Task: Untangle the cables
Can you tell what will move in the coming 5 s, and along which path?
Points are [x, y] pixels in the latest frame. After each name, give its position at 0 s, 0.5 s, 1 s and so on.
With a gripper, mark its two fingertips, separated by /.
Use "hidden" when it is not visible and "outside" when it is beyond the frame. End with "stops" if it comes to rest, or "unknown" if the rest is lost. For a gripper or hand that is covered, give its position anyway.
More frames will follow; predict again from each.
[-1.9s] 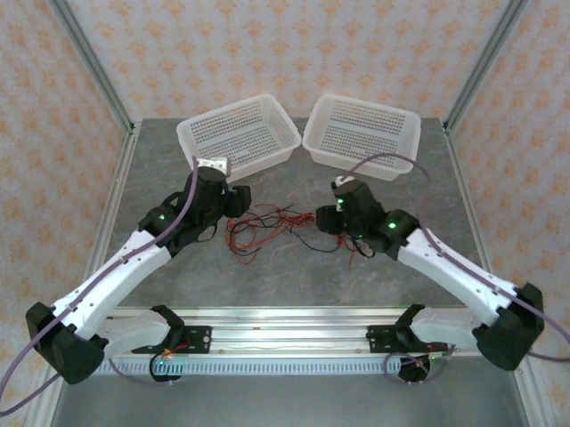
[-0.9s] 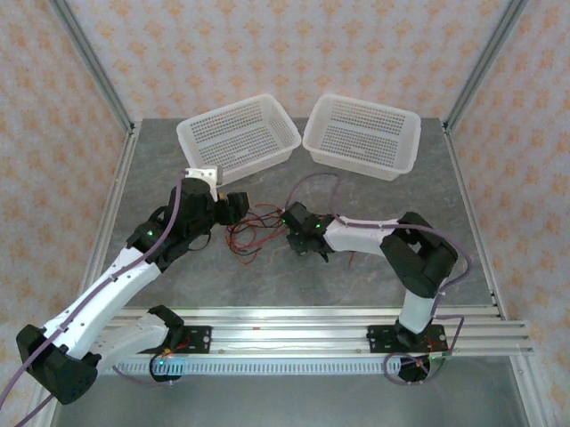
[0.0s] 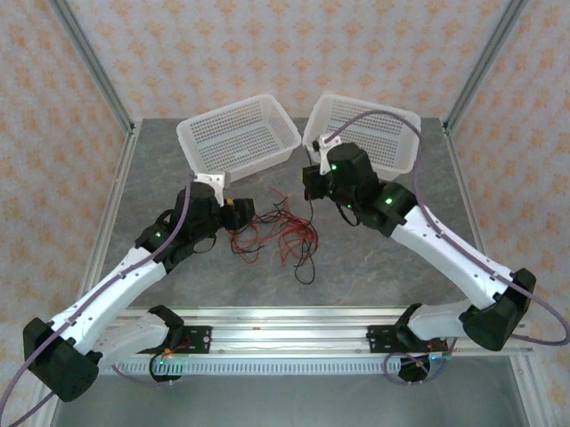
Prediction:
black cable: [308, 191] [325, 132] [363, 101] [376, 101] [368, 124] [365, 144] [367, 146] stops
robot's left gripper: [232, 201]/[251, 202] [243, 208]/[261, 209] [247, 211]/[265, 213] [224, 207]/[252, 204] [221, 208]/[249, 205] [219, 208]/[247, 205] [217, 211]/[244, 207] [220, 224]/[244, 219] [233, 224]/[249, 222] [279, 222]/[292, 225] [293, 228]/[306, 233]
robot's right gripper: [306, 170]/[306, 170] [328, 102]/[328, 102] [357, 46]/[357, 46] [375, 43]/[375, 43] [366, 83]/[366, 83] [352, 131]/[352, 131] [342, 132]/[360, 134] [349, 124]/[371, 127] [342, 170]/[361, 173] [352, 190]/[370, 194] [355, 192]/[373, 197]

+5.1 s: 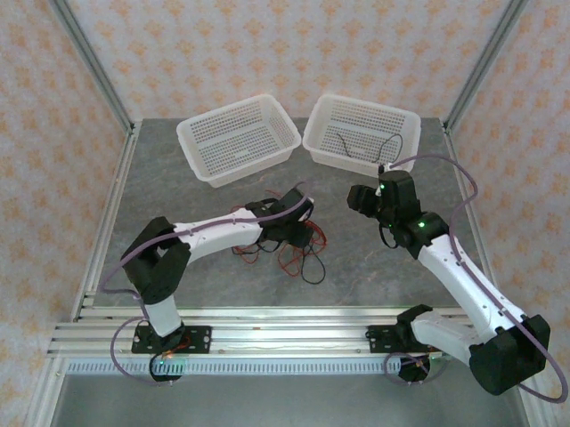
red cable: [293, 246] [293, 246] [293, 246] [293, 246] [292, 244] [299, 224] [306, 203] [305, 185] [301, 181] [305, 185] [306, 174]
robot's left gripper: [293, 229]/[306, 235] [296, 227]/[309, 233] [291, 224]/[307, 232] [290, 243]/[304, 250] [296, 251]/[298, 251] [309, 217]/[309, 217] [307, 191]/[307, 191] [302, 174]/[302, 174] [299, 169]/[299, 169] [304, 174]/[304, 174] [307, 174]/[307, 174]
robot's right gripper: [355, 192]/[373, 197] [355, 192]/[374, 197] [355, 193]/[374, 197] [355, 193]/[373, 198] [355, 195]/[374, 199] [349, 205]/[366, 210] [328, 214]/[341, 218] [311, 214]/[322, 218] [307, 205]/[316, 210] [297, 203]/[306, 209] [300, 204]/[300, 204]

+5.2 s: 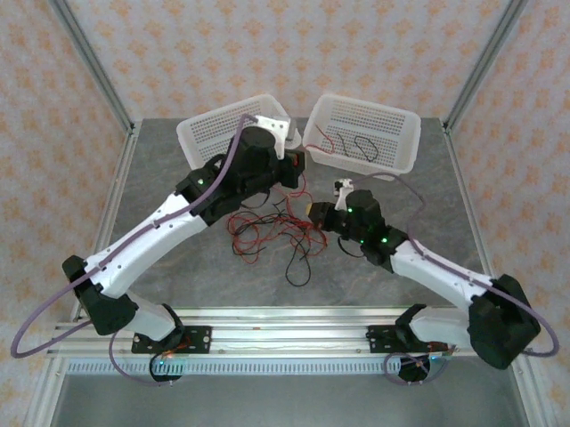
red cable: [306, 169] [301, 171] [265, 109] [244, 92] [235, 101] [244, 140] [246, 140] stops
robot's left gripper: [302, 155]/[302, 155] [279, 123]/[279, 123] [263, 89]/[263, 89] [227, 48]/[227, 48] [234, 82]/[234, 82] [234, 120]/[234, 120] [232, 117]/[246, 116] [231, 118]/[248, 117] [235, 156]/[253, 156] [230, 155]/[249, 157] [227, 158]/[246, 160]
robot's right gripper: [309, 208]/[309, 208] [325, 212]/[325, 212] [320, 213]/[337, 204] [327, 214]/[345, 209] [329, 222]/[346, 219] [327, 225]/[344, 223] [326, 223]/[344, 223] [315, 227]/[330, 229] [315, 227]/[325, 240] [311, 229]/[317, 247] [313, 237]/[313, 238]

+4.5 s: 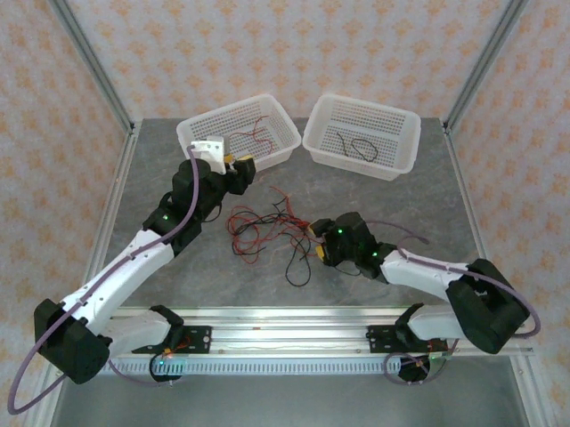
red cable: [302, 236] [302, 233] [301, 222] [298, 205] [304, 191] [309, 165] [329, 148] [321, 150] [314, 153] [304, 152] [281, 140]
black cable: [298, 256] [298, 256] [302, 253] [308, 248] [313, 246] [311, 246] [305, 249] stops
robot's left gripper: [230, 155]/[249, 157] [227, 158]/[246, 161] [240, 181]/[258, 184] [263, 202]/[278, 206] [289, 209]/[304, 217] [294, 210]/[309, 220] [285, 198]/[302, 209] [287, 177]/[305, 198] [297, 168]/[315, 188] [308, 170]/[308, 170] [280, 143]/[280, 143]
robot's right gripper: [311, 229]/[317, 247] [313, 237]/[313, 238] [311, 207]/[311, 207] [306, 200]/[306, 200] [314, 191]/[314, 191] [319, 165]/[319, 165] [332, 139]/[332, 139] [311, 145]/[311, 145] [303, 155]/[303, 155] [306, 151]/[306, 151] [311, 158]/[330, 157]

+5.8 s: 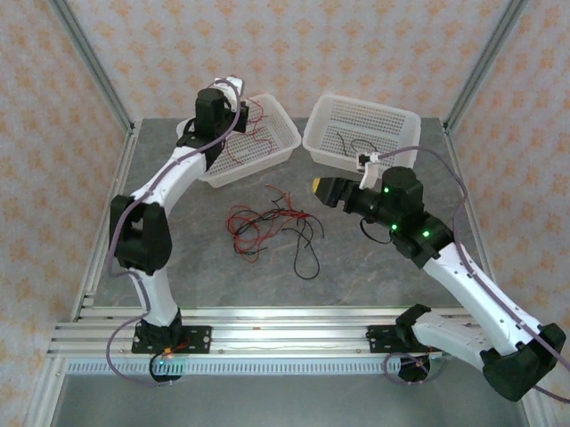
red cable: [245, 119] [243, 134] [242, 145] stops
black cable: [305, 249] [305, 249] [305, 249] [305, 249] [305, 248] [307, 237] [308, 220] [310, 201] [324, 176] [337, 150] [353, 122]
red cable: [258, 227] [258, 227] [258, 227] [258, 227] [258, 227] [261, 231] [265, 236] stops
black cable: [261, 225] [261, 225] [261, 225] [261, 225] [261, 225] [262, 229] [266, 236] [270, 240] stops
robot's left gripper: [239, 101]/[239, 101] [246, 136]/[246, 136] [236, 143]/[253, 144] [216, 106]/[248, 107] [196, 127]/[228, 126] [245, 173]/[267, 176] [259, 198]/[280, 208] [287, 211]/[306, 226] [307, 225]/[324, 249] [308, 220]/[326, 238] [289, 217]/[310, 231]
robot's right gripper: [315, 182]/[331, 184] [313, 180]/[329, 184] [309, 189]/[327, 194] [297, 217]/[311, 220] [302, 235]/[303, 235] [296, 212]/[296, 212] [303, 198]/[303, 198] [308, 182]/[308, 182] [315, 166]/[315, 166] [330, 145]/[330, 145] [365, 86]/[365, 86]

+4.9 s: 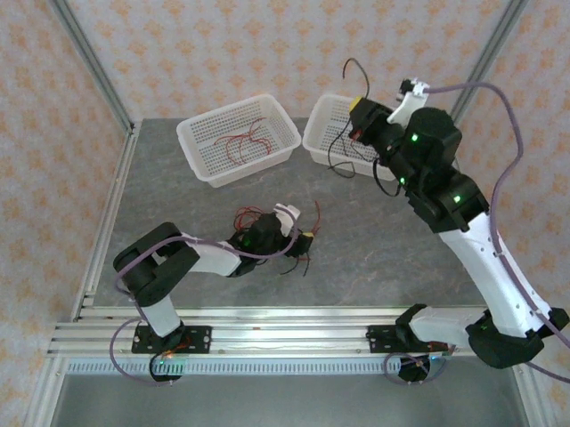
black cable: [348, 130] [369, 102] [367, 115] [363, 136] [365, 144] stops
robot's left gripper: [289, 219]/[310, 234] [281, 194]/[308, 210] [266, 188]/[294, 200] [246, 188]/[274, 193] [240, 187]/[267, 189] [234, 193]/[259, 192] [226, 204]/[252, 199] [222, 210]/[243, 204] [229, 212]/[245, 209] [235, 209]/[242, 207] [242, 200]/[242, 200]
robot's right gripper: [357, 100]/[357, 100] [373, 70]/[373, 70] [364, 89]/[364, 89] [358, 121]/[358, 121] [359, 138]/[360, 137] [354, 139]/[366, 138] [362, 125]/[378, 126] [343, 171]/[360, 171] [335, 209]/[345, 210] [338, 208]/[345, 209] [335, 219]/[340, 220]

